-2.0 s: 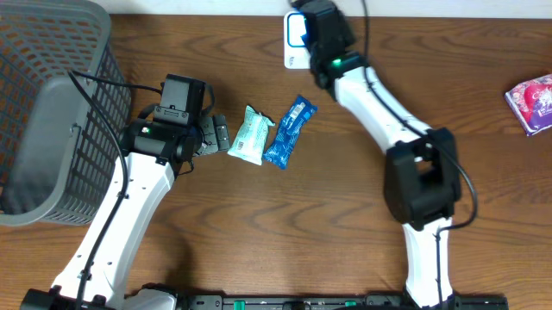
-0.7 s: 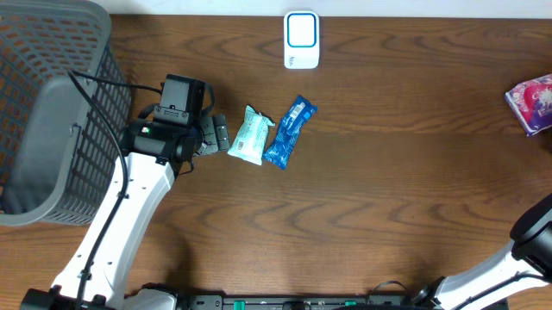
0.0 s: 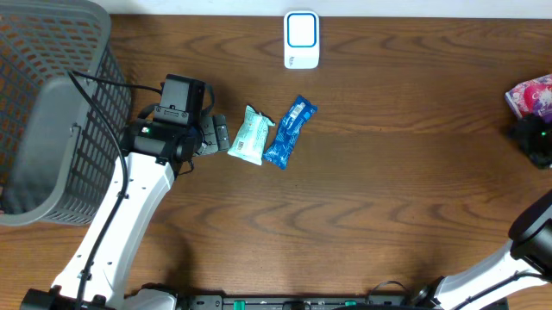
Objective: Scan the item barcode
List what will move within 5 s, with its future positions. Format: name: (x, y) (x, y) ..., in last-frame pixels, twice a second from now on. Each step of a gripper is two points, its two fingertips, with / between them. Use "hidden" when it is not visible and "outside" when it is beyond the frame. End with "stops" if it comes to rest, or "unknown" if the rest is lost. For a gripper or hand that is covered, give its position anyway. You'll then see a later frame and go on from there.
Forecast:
blue Oreo pack: (290, 132) (290, 132) (290, 132) (289, 132) (288, 133) (281, 132) (316, 142) (337, 145) (353, 145) (369, 146) (386, 146)
robot's right gripper: (512, 128)/(532, 148) (408, 109)/(433, 128) (312, 114)/(344, 122) (284, 118)/(319, 127) (285, 130)/(300, 135) (286, 132)/(286, 132) (324, 135)/(324, 135) (343, 138)/(343, 138) (379, 126)/(379, 126) (366, 139)/(390, 135) (370, 127)/(398, 126)

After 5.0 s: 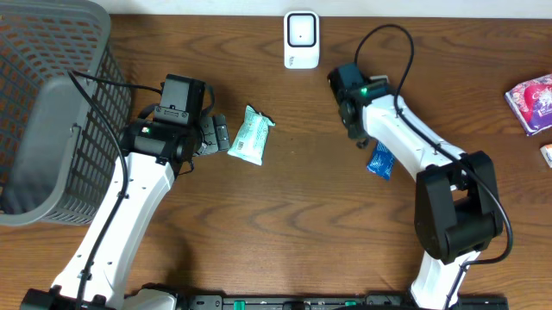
blue Oreo pack: (386, 146) (384, 147) (371, 143) (333, 125) (353, 132) (369, 137) (369, 137) (369, 138) (354, 121) (326, 56) (346, 43)
robot's right gripper: (370, 127)/(398, 126) (384, 146)/(400, 146) (371, 141)/(371, 141) (321, 124)/(321, 124) (368, 138)/(371, 142) (388, 124)/(400, 131) (360, 134)/(396, 133) (361, 135)/(379, 133) (347, 128)/(347, 128) (323, 50)/(323, 50) (306, 34)/(306, 34)

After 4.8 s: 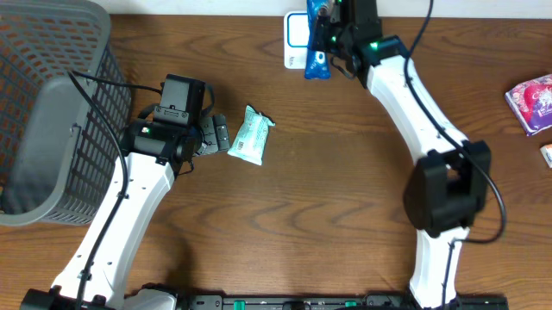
blue Oreo pack: (317, 36) (389, 52) (461, 68) (521, 98) (523, 143) (524, 154) stops
mint green packet: (251, 135) (251, 135) (251, 135) (251, 135) (251, 135) (251, 135) (251, 135) (251, 135) (251, 135) (290, 130) hidden
robot's right gripper: (312, 28)/(312, 28) (307, 45)/(307, 45) (435, 39)/(435, 39) (547, 104)/(547, 104) (533, 119)/outside (416, 83)/(445, 97) (299, 101)/(326, 104) (257, 126)/(276, 133) (260, 133)/(261, 133) (289, 130)/(289, 130) (368, 111)/(368, 111)

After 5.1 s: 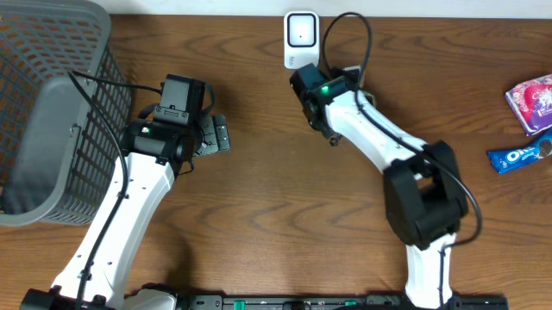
mint green packet: hidden (341, 141) (341, 141) (343, 143) (328, 120) (348, 94) (377, 69) (408, 55) (449, 87) (489, 118) (505, 131)
robot's right gripper: (368, 115)/(368, 115) (307, 133)/(330, 129) (321, 119)/(352, 114) (334, 145)/(360, 142) (327, 130)/(329, 130) (307, 34)/(309, 35) (308, 37)/(311, 38) (455, 58)/(458, 60) (506, 85)/(542, 113) (451, 79)/(491, 104) (404, 114)/(452, 132)

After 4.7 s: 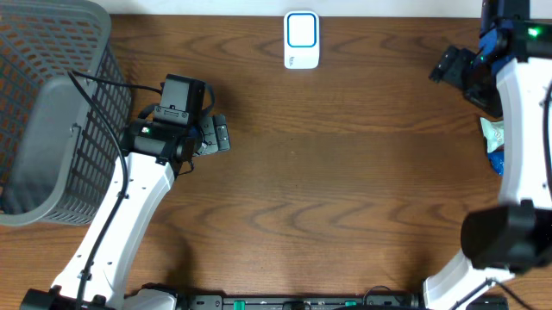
robot's right gripper: (438, 80)/(481, 105) (405, 149)/(455, 166) (404, 214)/(454, 232) (403, 216)/(452, 234) (403, 216)/(452, 233) (401, 208)/(451, 222) (405, 207)/(456, 219) (411, 215)/(462, 224) stops

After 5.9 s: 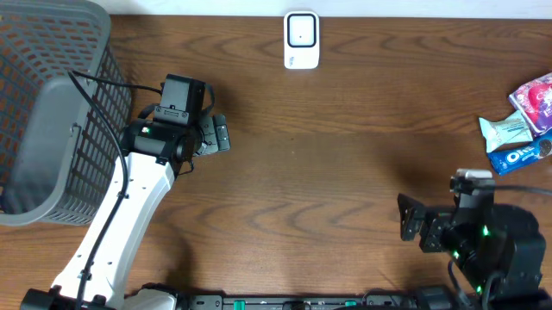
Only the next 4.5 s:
robot's right gripper: (400, 196)/(451, 195) (390, 191)/(439, 183) (379, 182)/(427, 168) (377, 180)/(424, 164) (383, 177)/(432, 164) (383, 181)/(430, 171) stops

